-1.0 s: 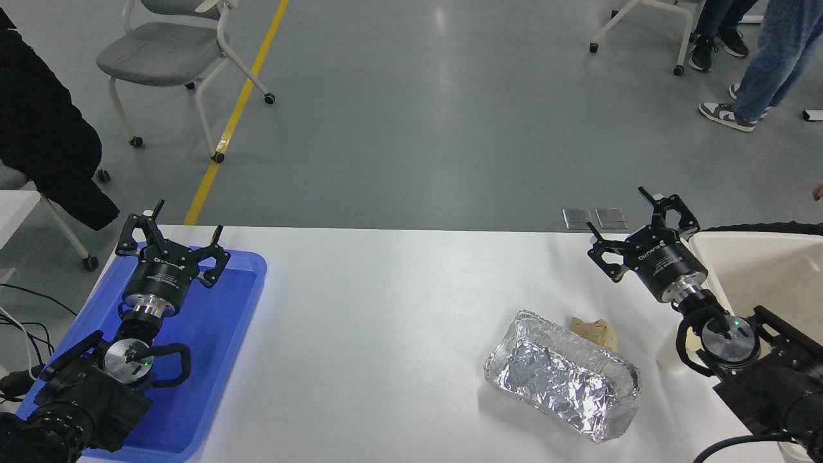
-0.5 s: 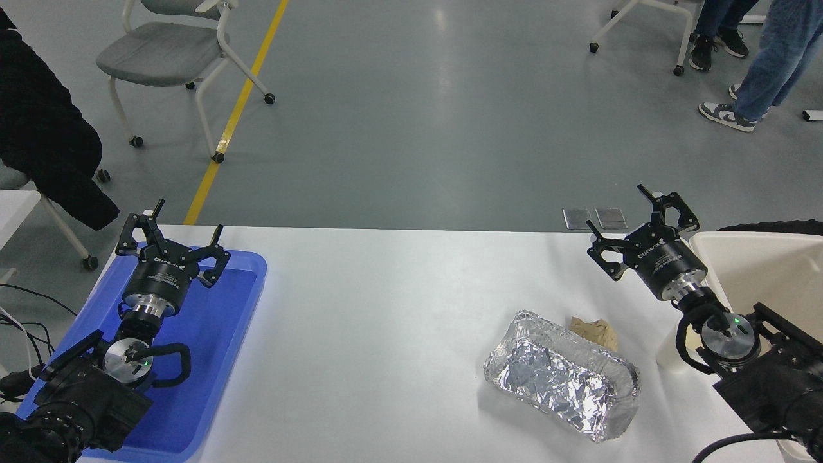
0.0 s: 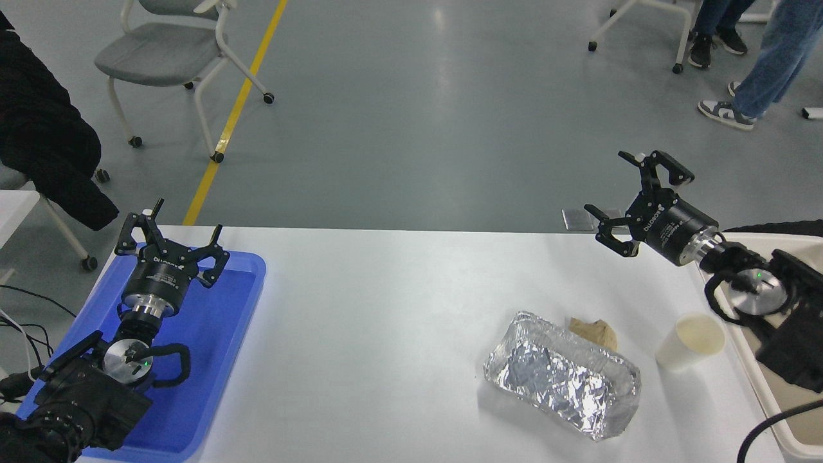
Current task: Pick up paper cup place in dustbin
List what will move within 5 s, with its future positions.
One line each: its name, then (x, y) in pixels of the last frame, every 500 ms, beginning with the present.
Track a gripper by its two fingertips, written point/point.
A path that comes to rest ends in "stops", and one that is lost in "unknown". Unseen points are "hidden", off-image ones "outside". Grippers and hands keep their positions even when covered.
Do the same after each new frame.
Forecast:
white paper cup: (689, 343) (689, 343) (689, 343) (689, 343) (689, 343) (689, 343) (689, 343) (689, 343) (688, 342) (691, 342) (708, 320)
robot's right gripper: (617, 164)/(584, 210) (595, 144)/(602, 195) (623, 200)/(674, 218) (680, 269)/(753, 263) (670, 281)/(749, 277) (726, 294)/(804, 286) (719, 319)/(783, 317) (717, 330)/(778, 331) (721, 343)/(742, 344) (725, 345)/(725, 345) (736, 318)/(736, 318)

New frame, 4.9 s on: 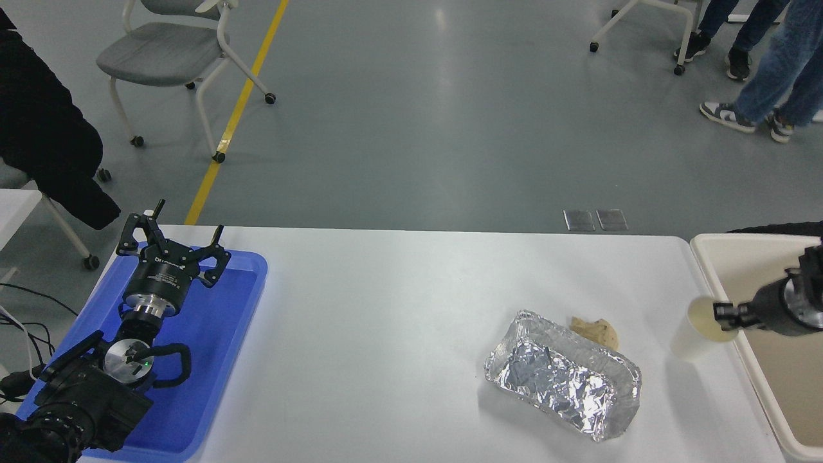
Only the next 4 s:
white paper cup: (702, 328) (756, 259) (783, 202) hidden hidden (813, 334) hidden hidden hidden
robot's right gripper: (732, 324)/(732, 324) (791, 246)/(791, 246) outside outside outside outside (811, 330)/outside (789, 281)/outside (727, 223)/(795, 222)

